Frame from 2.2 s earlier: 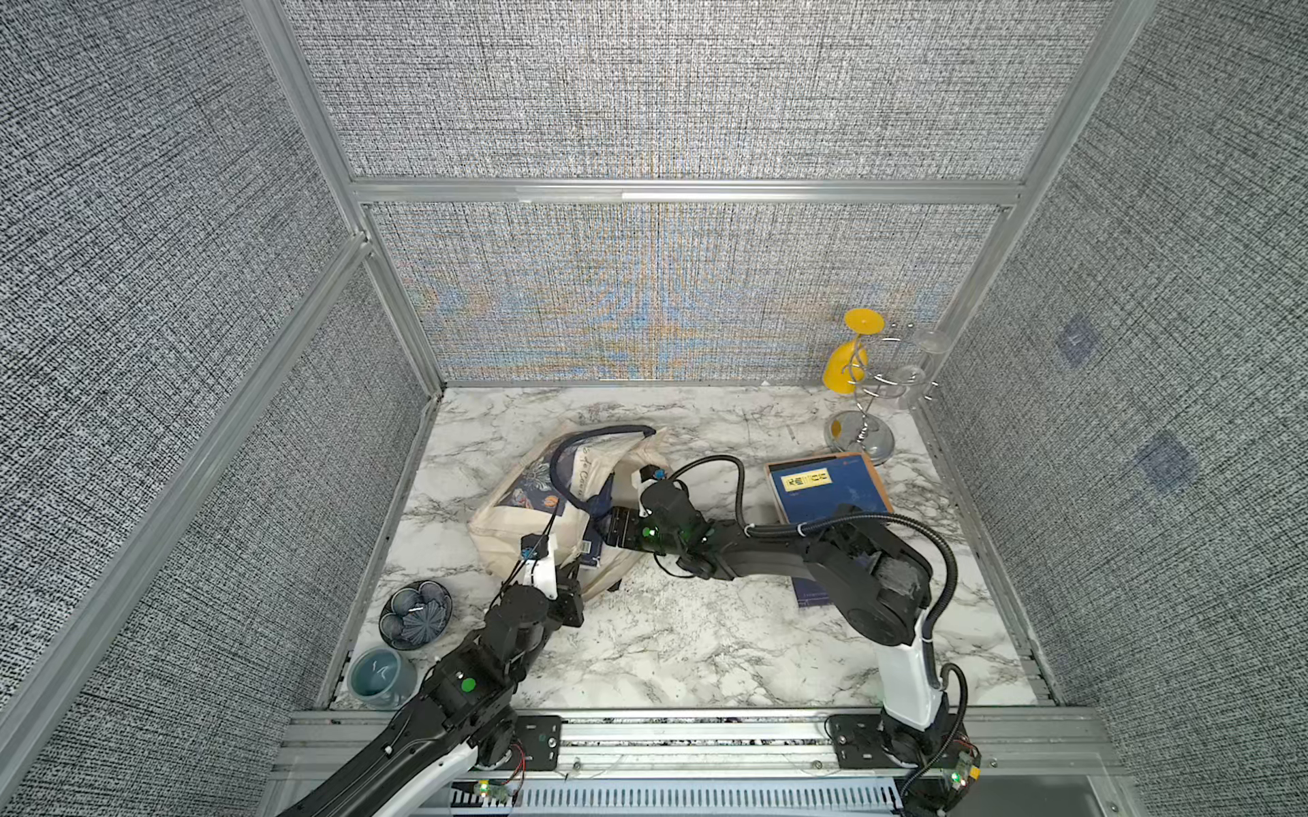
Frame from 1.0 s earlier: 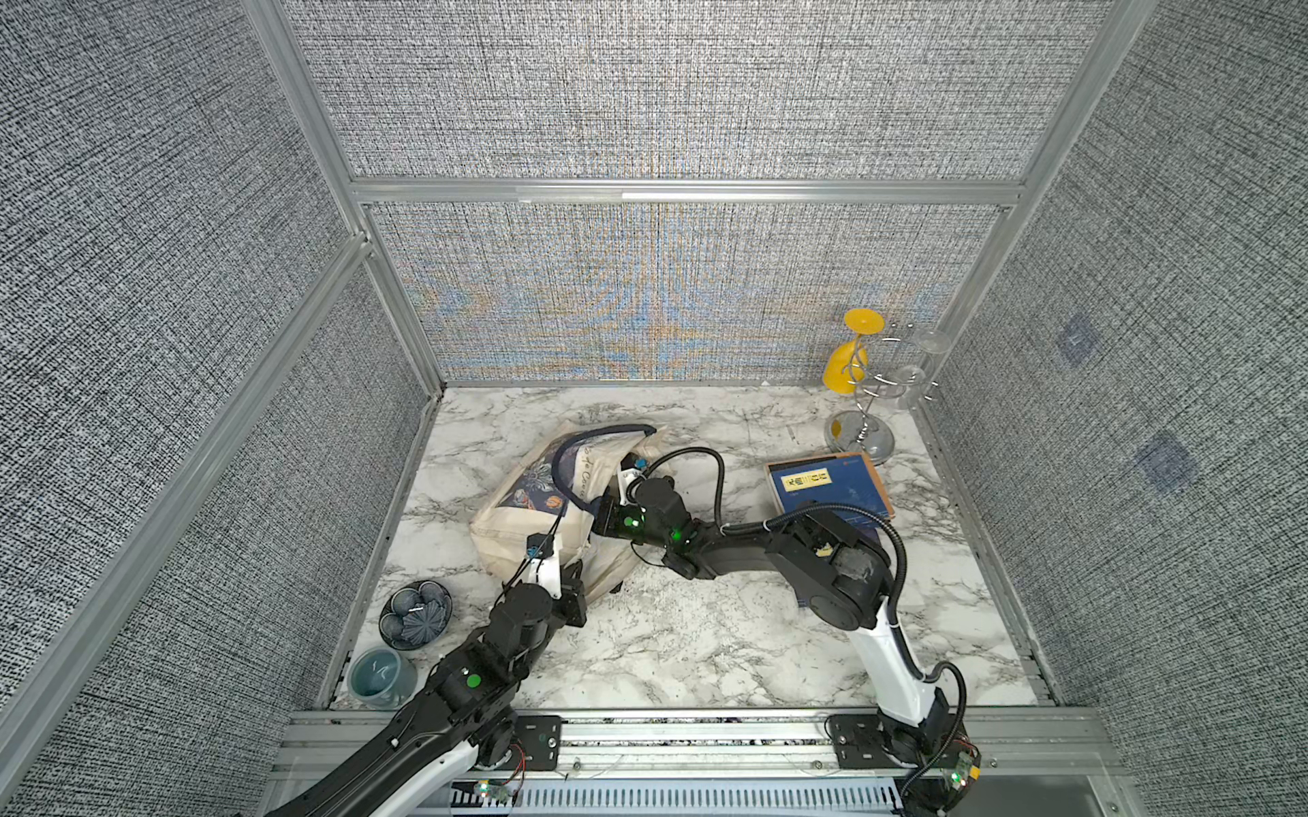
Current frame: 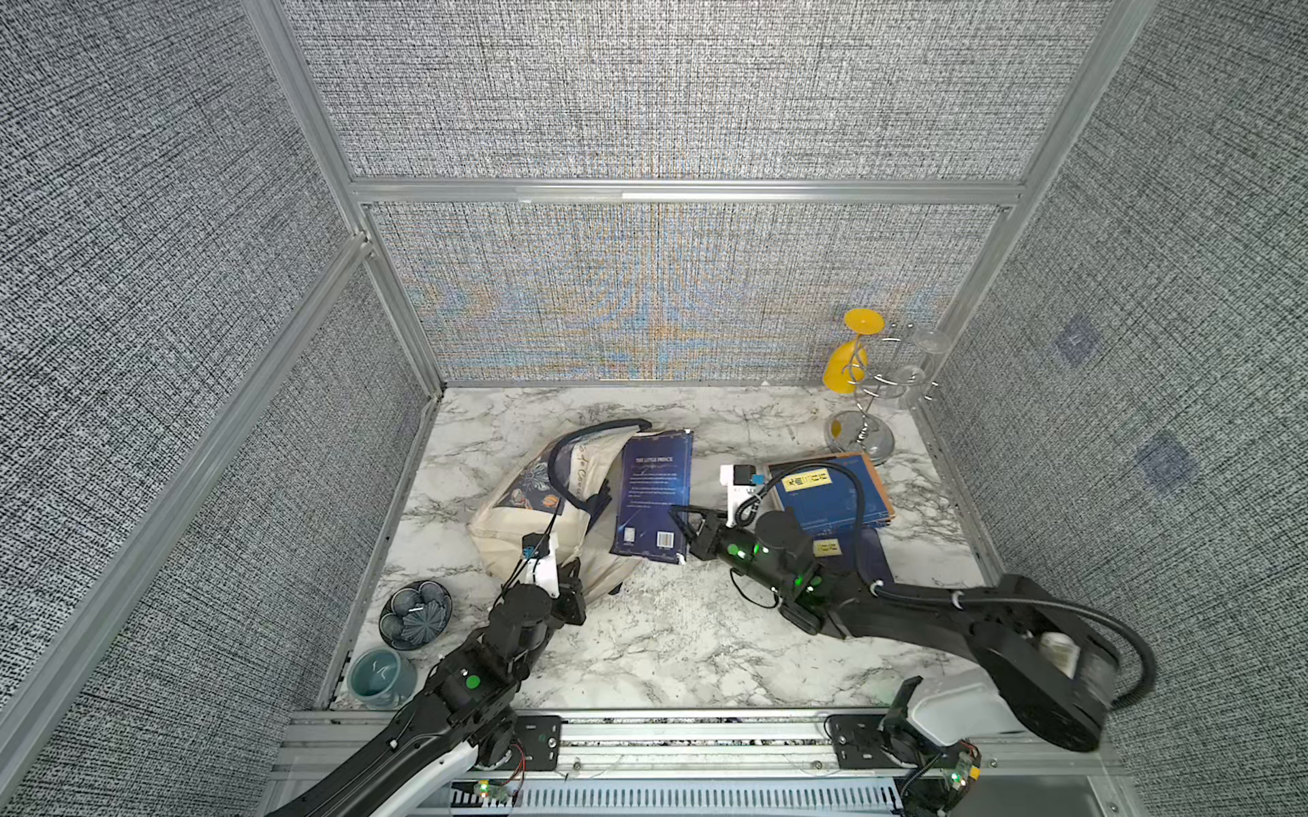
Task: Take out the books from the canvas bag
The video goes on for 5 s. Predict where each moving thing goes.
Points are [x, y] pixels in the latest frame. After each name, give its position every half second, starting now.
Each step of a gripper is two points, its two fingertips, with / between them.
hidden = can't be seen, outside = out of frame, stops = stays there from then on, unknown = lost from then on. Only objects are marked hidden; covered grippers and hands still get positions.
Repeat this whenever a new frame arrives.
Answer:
navy book with white text: [654, 496] [805, 502] [874, 552] [867, 572] [849, 572] [842, 574] stops
robot's left gripper: [575, 561]/[577, 561] [576, 560]/[578, 560] [577, 560]/[578, 560] [578, 561]/[580, 561] [579, 561]/[581, 561] [580, 561]/[582, 561] [578, 560]/[580, 561] [568, 551]/[581, 549] [541, 551]/[600, 540] [587, 512]/[646, 520] [612, 490]/[659, 512]
robot's right gripper: [670, 509]/[671, 509] [810, 514]/[812, 515] [875, 566]/[876, 568] [865, 593]/[866, 595] [838, 587]/[846, 605] [821, 565]/[848, 609] [765, 545]/[805, 567] [729, 540]/[772, 550] [721, 541]/[765, 544] [749, 525]/[793, 527] [778, 523]/[820, 525]

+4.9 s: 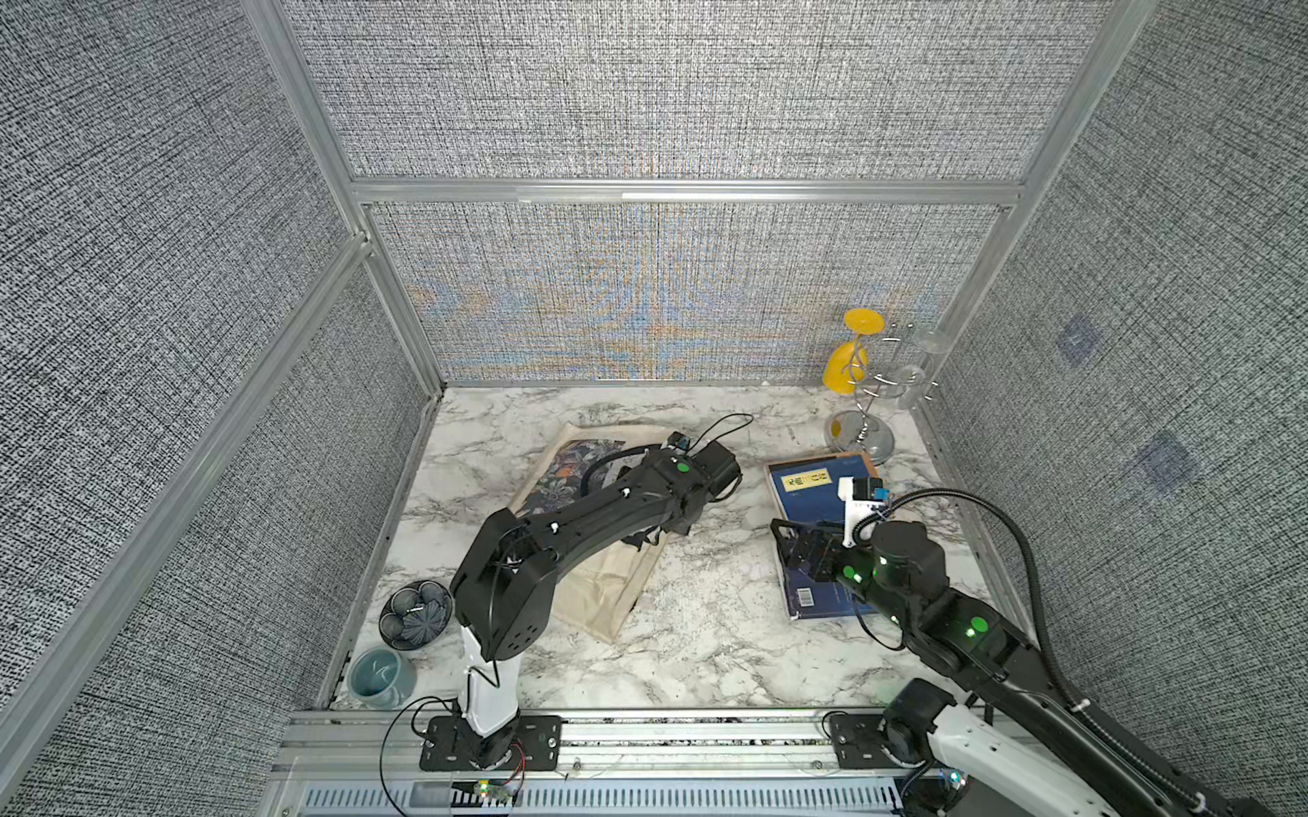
cream canvas bag: [591, 525] [595, 521] [623, 527] [649, 530] [657, 528] stops
robot's left gripper: [618, 490]/[666, 509] [621, 491]/[623, 492] [650, 469]/[652, 470] [679, 460]/[680, 462] [678, 460]/[679, 461] [672, 455]/[673, 456] [669, 458]/[670, 459] [667, 451]/[668, 452] [667, 457]/[669, 459] [676, 469]/[677, 471] [677, 469]/[678, 471]
robot's right gripper: [772, 523]/[815, 526] [785, 528]/[826, 529] [748, 543]/[783, 546] [673, 570]/[711, 569] [637, 545]/[672, 556] [636, 520]/[661, 533] [637, 515]/[660, 528] [654, 546]/[678, 562] [651, 529]/[672, 546] [645, 518]/[657, 527] [646, 520]/[660, 531]

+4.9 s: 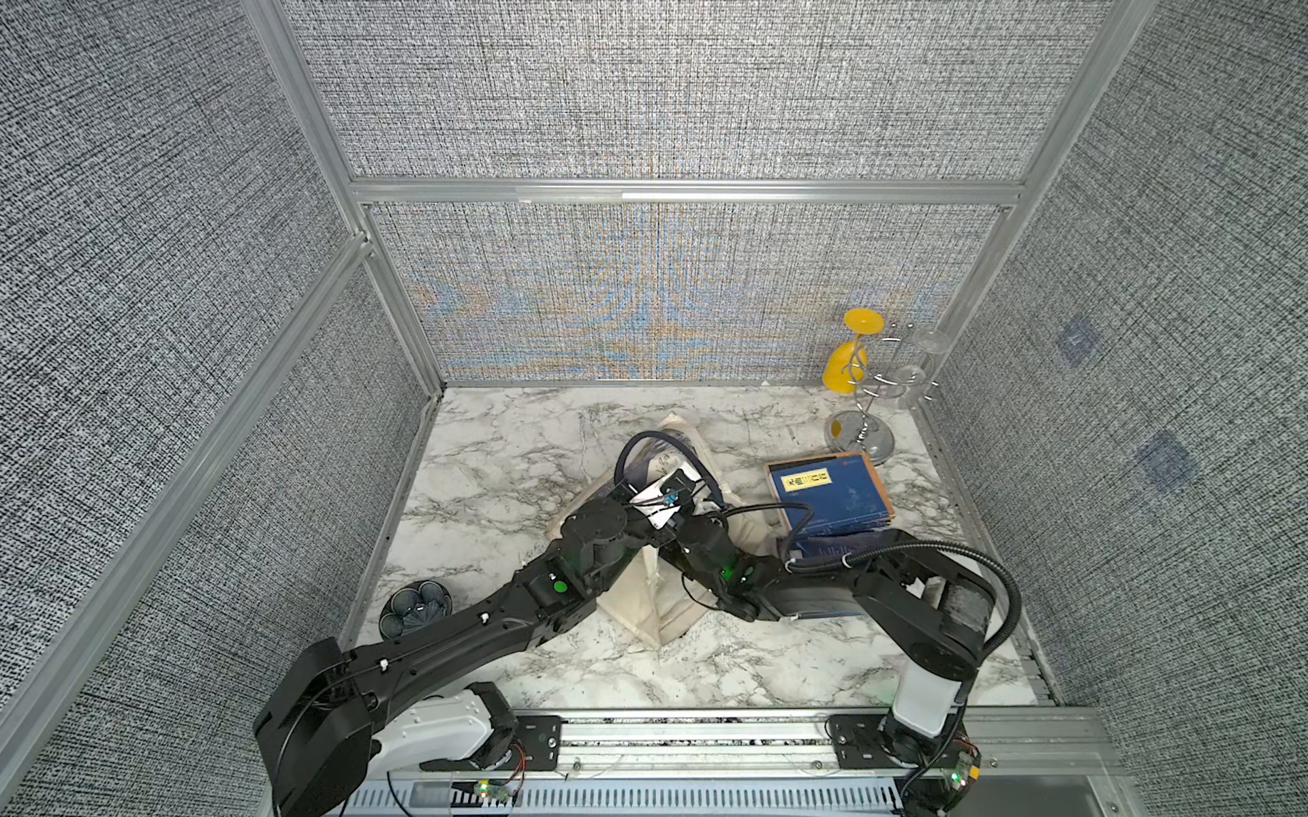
robot's right gripper: [646, 520]/[660, 531] [648, 530]/[668, 547] [655, 542]/[678, 561] [652, 530]/[658, 535] [652, 521]/[656, 524] [655, 523]/[664, 528] [659, 530]/[668, 536] [658, 538]/[668, 543] [643, 534]/[656, 544] [643, 551]/[660, 562] [649, 543]/[654, 547]

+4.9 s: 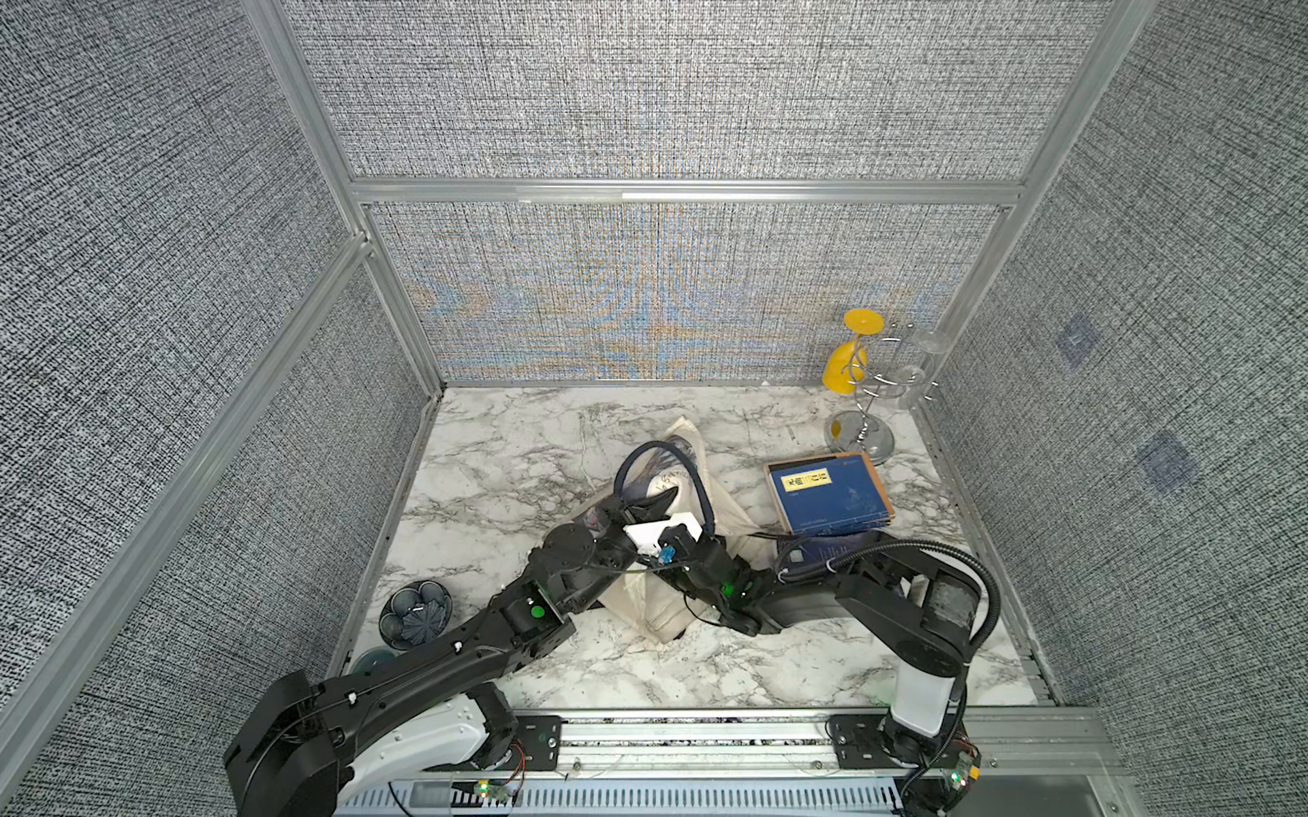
robot's left gripper: [679, 488]/[680, 490] [684, 491]/[685, 493] [684, 484]/[685, 486] [684, 483]/[685, 485] [685, 483]/[686, 485] [686, 486]/[687, 487] [684, 489]/[684, 491] [685, 489]/[686, 491] [676, 469]/[676, 470] [643, 430]/[644, 431] [650, 410]/[651, 411]
robot's right gripper: [648, 547]/[655, 553] [650, 539]/[654, 542] [655, 540]/[659, 543] [656, 541]/[663, 545] [655, 544]/[663, 549] [658, 547]/[667, 552] [645, 527]/[652, 531] [632, 501]/[638, 504] [648, 504]/[649, 505] [656, 500]/[658, 501] [680, 490]/[681, 490]

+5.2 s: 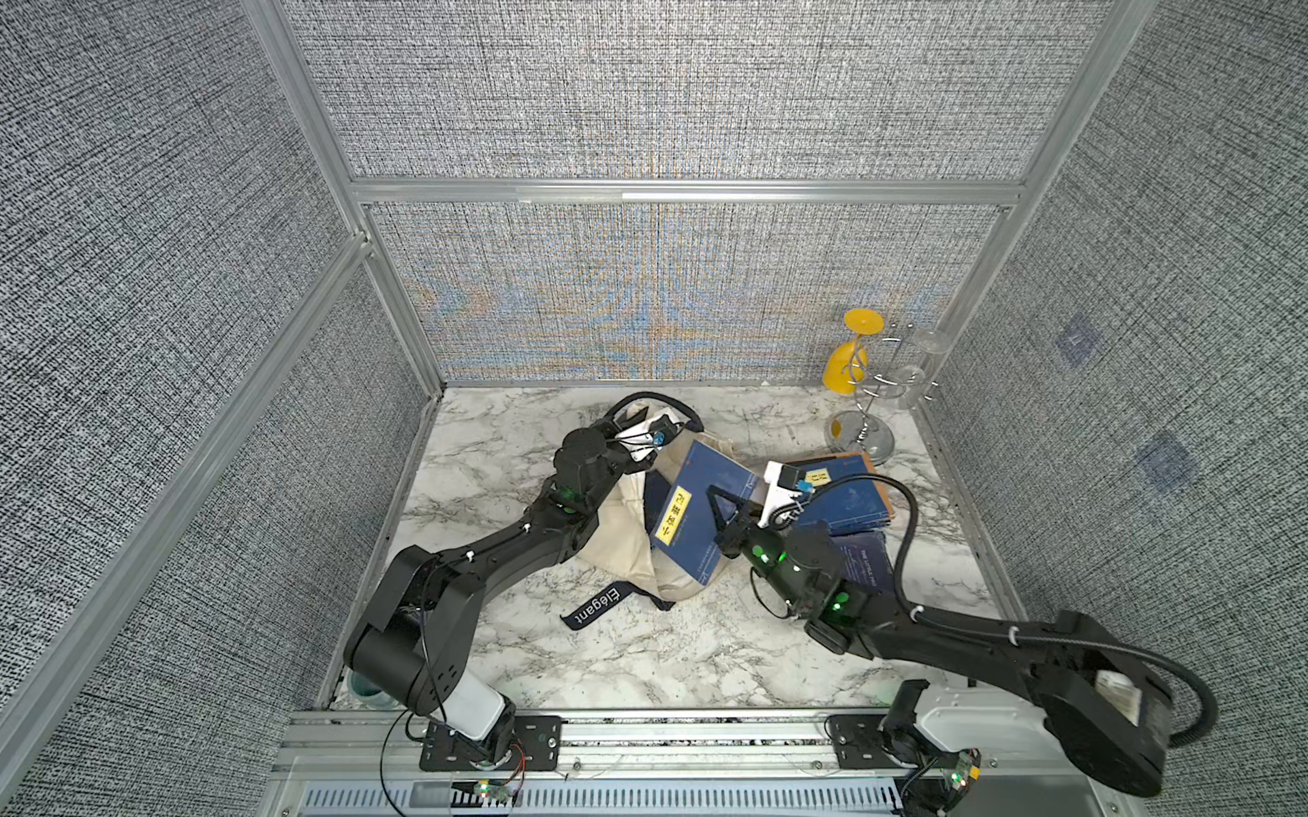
blue book with yellow label: [703, 511] [815, 539] [849, 574] [851, 590] [843, 588] [838, 578] stops
robot's left gripper: [647, 408]/[648, 409] [654, 421]/[655, 423] [647, 437]/[648, 438] [640, 455]/[642, 456] stops
robot's right gripper: [709, 489]/[711, 489] [821, 519]/[824, 520] [862, 559]/[864, 561] [870, 586]/[872, 588] [864, 585]/[866, 588] [858, 575]/[860, 578] [848, 557]/[865, 597] [843, 563]/[873, 611] [802, 538]/[843, 573] [740, 535]/[784, 554] [675, 546]/[718, 556]

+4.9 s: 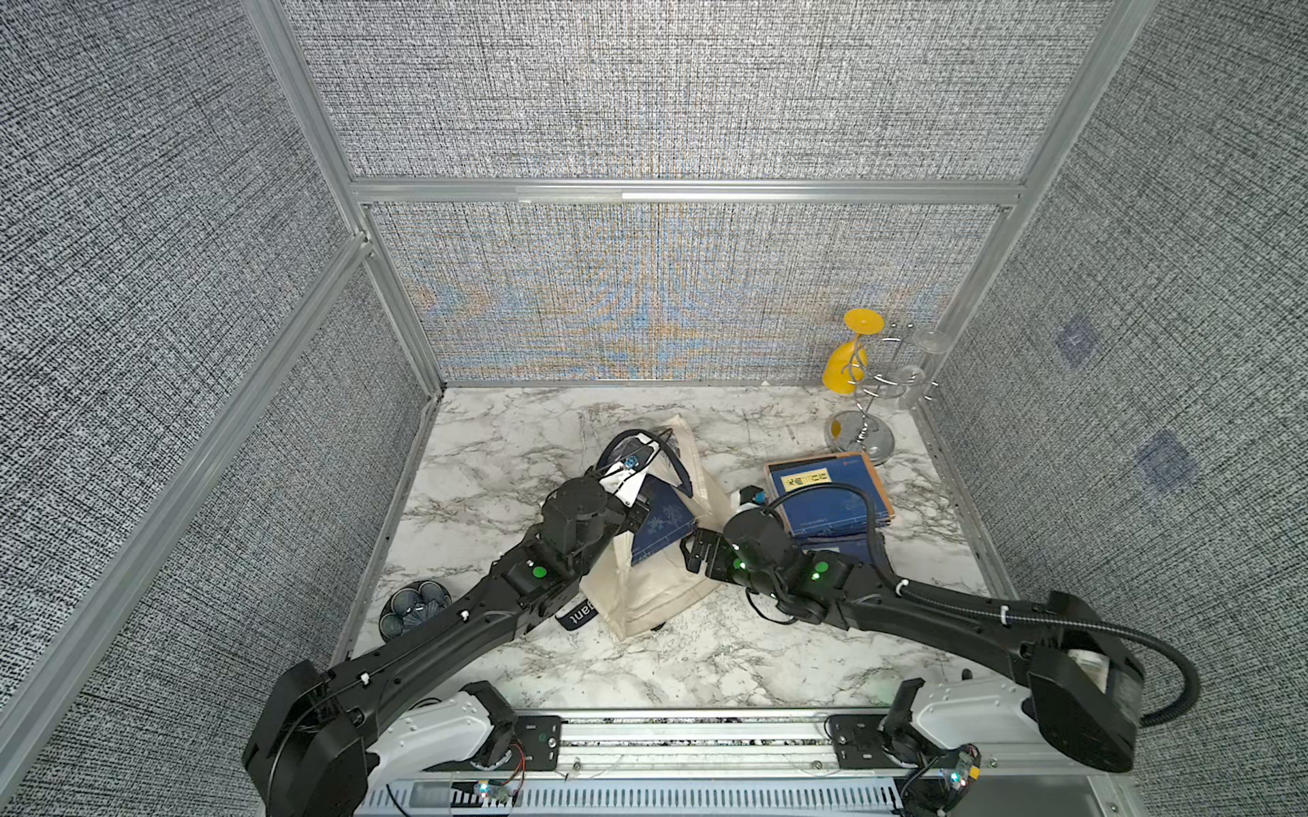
robot's left gripper: [644, 458]/[646, 459] [645, 461]/[646, 462] [647, 461]/[649, 462] [646, 462]/[648, 463] [645, 460]/[647, 461] [651, 471]/[653, 472] [656, 478]/[658, 480] [663, 482]/[665, 484] stops
robot's right gripper: [683, 544]/[726, 555] [642, 559]/[681, 570] [635, 575]/[672, 585] [624, 587]/[663, 593] [619, 601]/[662, 602] [624, 578]/[663, 587] [640, 571]/[674, 585] [642, 555]/[670, 569] [644, 548]/[657, 554] [640, 543]/[653, 549] [626, 535]/[641, 541]

